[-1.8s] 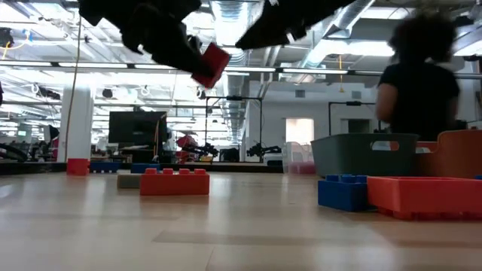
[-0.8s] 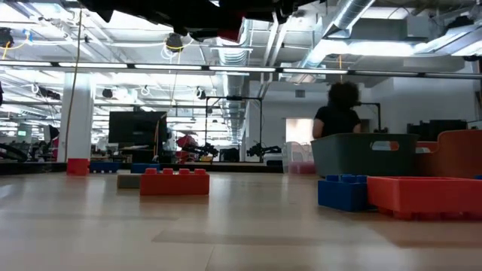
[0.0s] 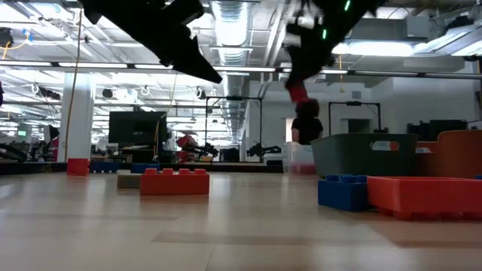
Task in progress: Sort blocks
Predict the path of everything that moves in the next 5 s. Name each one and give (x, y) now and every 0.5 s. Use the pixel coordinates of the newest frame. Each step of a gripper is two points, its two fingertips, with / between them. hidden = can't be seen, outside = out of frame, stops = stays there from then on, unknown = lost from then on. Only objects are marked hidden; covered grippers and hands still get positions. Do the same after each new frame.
small red block: (297, 91) (316, 136) hidden hidden hidden hidden hidden hidden hidden hidden hidden
blue block: (145, 169) (145, 169) (145, 169) (145, 169) (146, 169) (148, 169) (151, 169) (151, 169) (150, 169) (198, 113) (218, 77)
robot's left gripper: (216, 79)/(218, 81) (188, 110)/(180, 109) (165, 129)/(168, 132) (137, 142)/(144, 144) (140, 161)/(147, 164) (166, 159)/(165, 156) (155, 153)/(123, 156) (162, 164)/(127, 170) (159, 168)/(144, 171) (203, 118)/(192, 123) (228, 75)/(217, 73)
robot's right gripper: (288, 90)/(292, 89) (306, 135)/(312, 134) (302, 112)/(312, 112) (284, 81)/(293, 81) (281, 72)/(290, 71) (282, 71)/(290, 70) (281, 71)/(289, 70) (279, 68)/(287, 67) (280, 70)/(288, 69) (296, 83)/(295, 74) (260, 47)/(254, 38)

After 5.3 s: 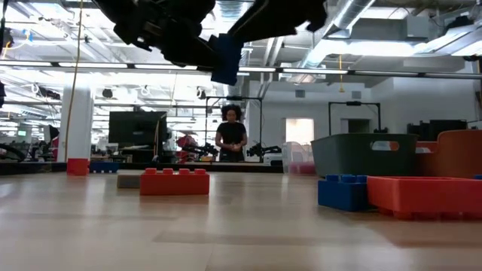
blue block: (226, 59) (229, 63) (239, 70) (308, 87) (375, 114) hidden hidden hidden hidden hidden hidden
flat dark blue block: (104, 167) (104, 167) (104, 167) (104, 167) (104, 167) (104, 167) (104, 167) (104, 167) (103, 167) (163, 130) (216, 74)
robot's left gripper: (231, 68)/(220, 64) (233, 62)/(222, 57) (238, 75)/(227, 68) (220, 105)/(214, 99) (216, 101)/(210, 94) (167, 112)/(165, 117) (130, 143)/(134, 149) (114, 150)/(118, 156) (104, 166)/(106, 169) (161, 139)/(162, 138) (233, 49)/(233, 45)
robot's right gripper: (236, 39)/(233, 34) (228, 44)/(226, 41) (239, 57)/(237, 53) (310, 76)/(311, 72) (370, 113)/(376, 108) (372, 134)/(381, 128) (343, 91)/(353, 89) (317, 74)/(325, 74) (311, 85)/(319, 82) (298, 78)/(306, 79) (265, 55)/(273, 62)

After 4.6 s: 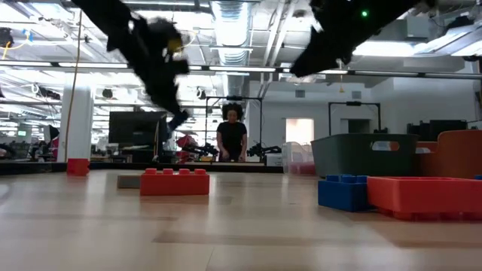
flat dark blue block: (178, 120) (225, 63) (249, 34) (251, 32) (251, 41) hidden hidden hidden hidden hidden hidden
long red studded block: (175, 182) (175, 182) (175, 182) (175, 182) (175, 182) (175, 182) (175, 182) (176, 182) (177, 183) (182, 183) (299, 182)
robot's left gripper: (184, 118)/(185, 116) (239, 42)/(238, 38) (254, 31)/(253, 26) (254, 30)/(253, 25) (248, 50)/(248, 42) (224, 82)/(219, 74) (185, 94)/(172, 88) (146, 112)/(129, 100) (157, 146)/(137, 135) (168, 182)/(151, 186) (182, 173)/(177, 177)
robot's right gripper: (290, 71)/(297, 74) (258, 58)/(267, 65) (238, 57)/(248, 61) (236, 48)/(244, 52) (241, 55)/(246, 57) (328, 96)/(335, 94) (379, 147)/(388, 144) (382, 153)/(395, 148) (352, 90)/(366, 89) (328, 74)/(341, 75) (318, 66)/(329, 69)

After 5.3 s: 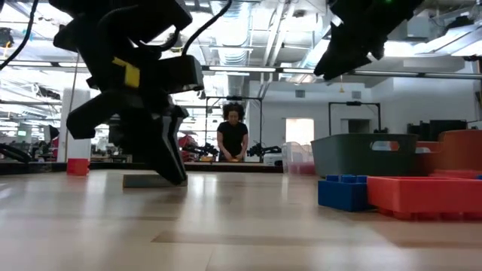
long red studded block: (456, 183) (443, 186) stops
flat grey block: (155, 181) (155, 181) (155, 181) (155, 181) (156, 180) (176, 130) (190, 86) (190, 73) (193, 69) (226, 78) (306, 99)
large red hollow block: (431, 198) (411, 199) stops
robot's left gripper: (180, 176)/(179, 178) (162, 120)/(155, 119) (169, 145)/(162, 143) (168, 169)/(164, 171) (169, 181)/(168, 183) (189, 137)/(187, 138) (203, 83)/(200, 74) (205, 73)/(201, 63) (206, 72)/(201, 62) (209, 81)/(199, 57) (171, 89)/(167, 73)
robot's right gripper: (315, 73)/(325, 77) (307, 68)/(316, 73) (289, 58)/(300, 64) (288, 56)/(299, 62) (288, 58)/(298, 64) (262, 75)/(267, 75) (222, 87)/(221, 61) (207, 79)/(207, 56) (206, 73)/(206, 69) (224, 90)/(224, 85) (312, 81)/(313, 78)

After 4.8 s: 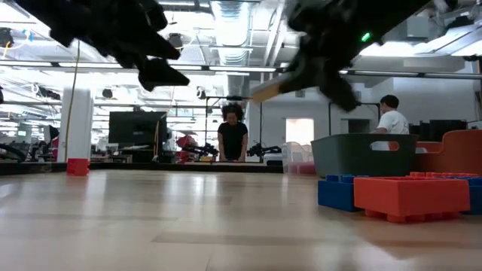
flat grey block: (273, 88) (357, 116) hidden hidden hidden hidden hidden hidden hidden hidden hidden
red block: (78, 166) (78, 166) (78, 166) (78, 166) (77, 167) (101, 162) (167, 123) (220, 61) (242, 42) (273, 55) (305, 67)
robot's left gripper: (190, 80)/(180, 57) (145, 119)/(145, 114) (118, 141)/(115, 145) (98, 141)/(80, 146) (89, 153)/(61, 157) (78, 159)/(69, 160) (173, 127)/(170, 129) (219, 62)/(217, 61) (227, 38)/(226, 37) (226, 42)/(225, 40) (214, 56)/(212, 53)
robot's right gripper: (276, 93)/(276, 88) (354, 108)/(357, 108) (361, 121)/(368, 116) (331, 105)/(341, 100) (333, 105)/(343, 100) (332, 104)/(342, 99) (321, 96)/(331, 92) (263, 76)/(271, 74) (224, 69)/(233, 67) (220, 58)/(223, 58) (264, 77)/(266, 76)

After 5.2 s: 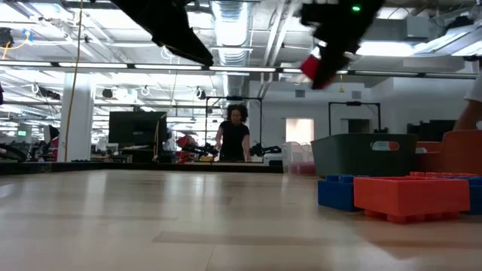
long red studded block: (443, 186) (443, 186) (443, 186) (443, 186) (443, 186) (443, 186) (444, 186) (447, 184) (448, 154) (450, 111) hidden
red block: (317, 72) (410, 95) hidden hidden hidden hidden hidden hidden hidden hidden hidden
robot's left gripper: (211, 62)/(209, 58) (198, 90)/(192, 87) (194, 95)/(187, 93) (191, 97)/(183, 95) (186, 101)/(177, 100) (186, 102)/(176, 101) (184, 103)/(175, 102) (184, 103)/(175, 102) (184, 103)/(174, 103) (181, 106)/(171, 105) (176, 109)/(165, 107)
robot's right gripper: (305, 85)/(308, 84) (419, 100)/(422, 98) outside (480, 121)/outside (386, 104)/(387, 109) (417, 153)/(414, 148) (436, 185)/(429, 178) (441, 192)/(436, 189) (446, 167)/(441, 164) (453, 115)/(458, 113) (444, 105)/(453, 103)

